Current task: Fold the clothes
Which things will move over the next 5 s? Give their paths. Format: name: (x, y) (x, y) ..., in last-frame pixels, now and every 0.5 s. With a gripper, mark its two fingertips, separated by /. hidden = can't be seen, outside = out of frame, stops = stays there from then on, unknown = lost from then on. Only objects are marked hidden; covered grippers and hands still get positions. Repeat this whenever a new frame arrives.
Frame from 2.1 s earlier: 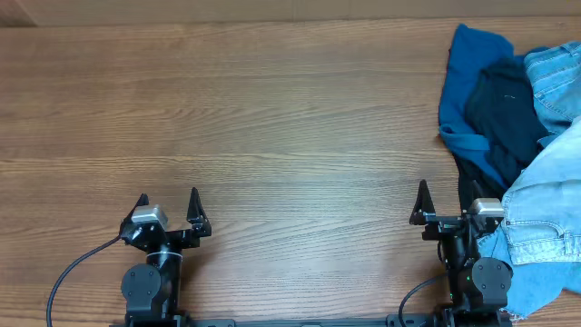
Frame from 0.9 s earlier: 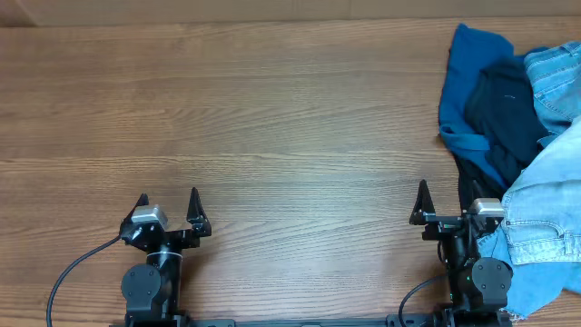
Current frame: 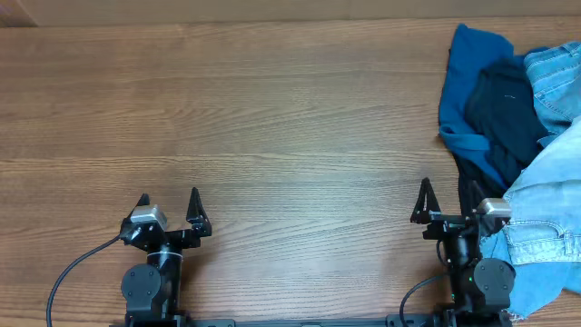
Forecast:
light blue denim shorts: (550, 203) (550, 203) (550, 203) (506, 173) (381, 174) (363, 174) (363, 174) (349, 170) (298, 153) (260, 140) (260, 140)
robot's left gripper: (148, 195)/(194, 190) (141, 185)/(190, 177) (156, 173)/(203, 167) (156, 173)/(204, 168) (158, 176)/(205, 171) (195, 168)/(232, 160) (235, 153)/(264, 146) (220, 134)/(220, 134) (188, 164)/(224, 146) (196, 232)/(235, 217) (196, 231)/(234, 216)
robot's right gripper: (425, 181)/(469, 182) (435, 141)/(483, 153) (497, 197)/(525, 232) (478, 135)/(480, 135) (274, 139)/(314, 132) (369, 155)/(415, 146) (369, 154)/(416, 146) (371, 153)/(413, 145) (351, 159)/(390, 145) (300, 175)/(327, 144) (283, 180)/(297, 161)

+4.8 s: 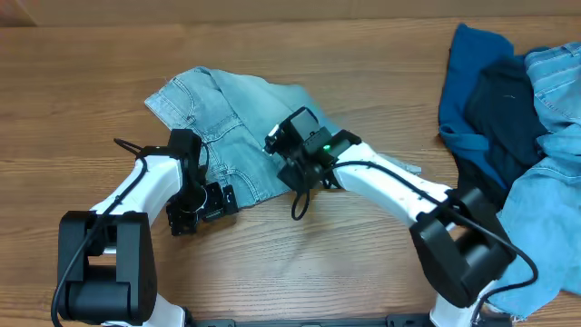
light blue denim shorts: (260, 140) (260, 139) (263, 134) (277, 122) (279, 121) (281, 121) (282, 121) (283, 121) (283, 121) (276, 124) (265, 129)
robot's left gripper: (196, 231)/(234, 216) (195, 231)/(234, 216) (195, 230)/(234, 215) (209, 221)/(211, 221) (235, 213)/(251, 204) (225, 208)/(246, 196) (233, 201)/(254, 192) (233, 200)/(256, 188) (241, 196)/(261, 185) (250, 195)/(250, 195) (177, 203)/(177, 203)
robot's right gripper: (287, 182)/(301, 162) (287, 179)/(298, 164) (339, 62)/(341, 62) (398, 113)/(444, 115) (401, 111)/(448, 115) (401, 111)/(448, 115) (401, 111)/(448, 115) (401, 111)/(448, 115) (401, 111)/(448, 115) (401, 112)/(448, 116) (389, 142)/(435, 145)

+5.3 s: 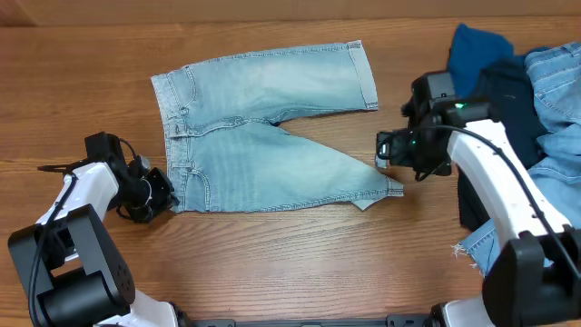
light blue denim shorts: (262, 130) (263, 126) (264, 124) (265, 129) (265, 129) (265, 129) (265, 132) (263, 147) (260, 134) (258, 128) (257, 127)
robot's left gripper: (176, 203)/(176, 203) (176, 204)/(176, 204) (176, 204)/(176, 204) (168, 212)/(177, 204) (170, 222)/(184, 209) (181, 208)/(191, 199) (178, 189)/(179, 188) (143, 193)/(145, 192) (149, 153)/(150, 152) (134, 162)/(157, 143) (120, 155)/(155, 129)
robot's right gripper: (376, 163)/(419, 168) (376, 176)/(377, 177) (396, 161)/(429, 165) (380, 192)/(416, 198) (386, 200)/(386, 200) (385, 198)/(386, 198) (396, 165)/(396, 165) (413, 168)/(414, 168) (383, 133)/(384, 133) (358, 128)/(399, 126) (363, 144)/(405, 141)

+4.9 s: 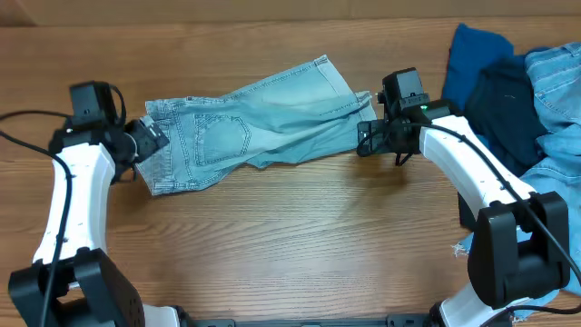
light blue denim shorts: (257, 127) (259, 127) (269, 131) (272, 146) (254, 158) (249, 161) stops
robot's left gripper: (125, 167)/(159, 141) (138, 170)/(171, 149) (197, 174)/(200, 172) (197, 202)/(199, 200) (164, 211)/(169, 209) stops
robot's right gripper: (363, 144)/(405, 141) (364, 146)/(406, 144) (364, 148)/(406, 145) (362, 147)/(404, 144) (340, 133)/(373, 120) (343, 110)/(343, 110) (337, 119)/(359, 115) (349, 115)/(351, 115) (349, 124)/(365, 127) (345, 82)/(345, 82) (368, 93)/(390, 92)

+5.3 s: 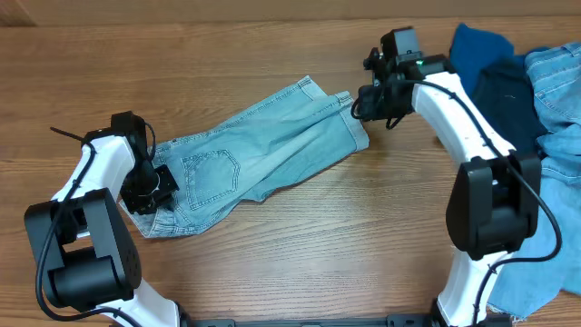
light blue denim shorts: (247, 158) (249, 159) (258, 161) (260, 169) (261, 178) stops
robot's left gripper: (162, 211)/(167, 208) (162, 210)/(167, 207) (150, 197)/(169, 186) (154, 182)/(182, 166) (152, 136)/(186, 124) (188, 144)/(188, 144) (163, 157)/(163, 157) (149, 163)/(149, 163) (149, 164)/(149, 164) (148, 168)/(148, 168) (131, 203)/(131, 203)
robot's right gripper: (359, 112)/(375, 110) (319, 86)/(341, 71) (328, 125)/(347, 113) (359, 171)/(376, 168) (364, 123)/(391, 119) (366, 126)/(391, 121) (371, 145)/(398, 140) (366, 172)/(389, 168) (367, 177)/(390, 175) (375, 150)/(375, 150) (372, 123)/(373, 123)

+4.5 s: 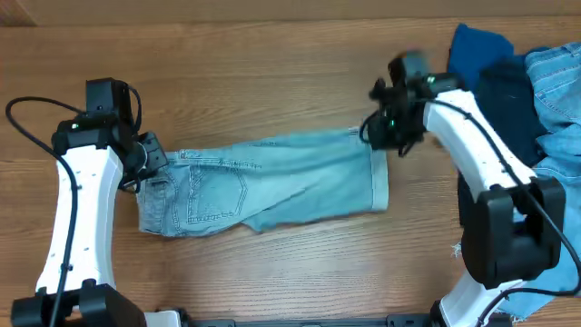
light blue denim shorts: (263, 182) (261, 182) (266, 186) (263, 188) (257, 189) (255, 189) (255, 189) (256, 189) (254, 189) (250, 188) (246, 187)
robot's left gripper: (148, 168)/(148, 168) (131, 203)/(131, 203) (162, 235)/(163, 235) (130, 247)/(152, 226) (110, 239)/(135, 206) (123, 208)/(136, 186) (119, 217)/(127, 198) (135, 207)/(140, 186) (137, 226)/(142, 211) (135, 215)/(137, 211) (122, 185)/(122, 185)
robot's right gripper: (375, 150)/(375, 150) (372, 123)/(373, 123) (371, 123)/(372, 122) (361, 111)/(374, 107) (360, 142)/(373, 140) (336, 155)/(346, 151) (220, 212)/(225, 203) (224, 220)/(229, 213) stops

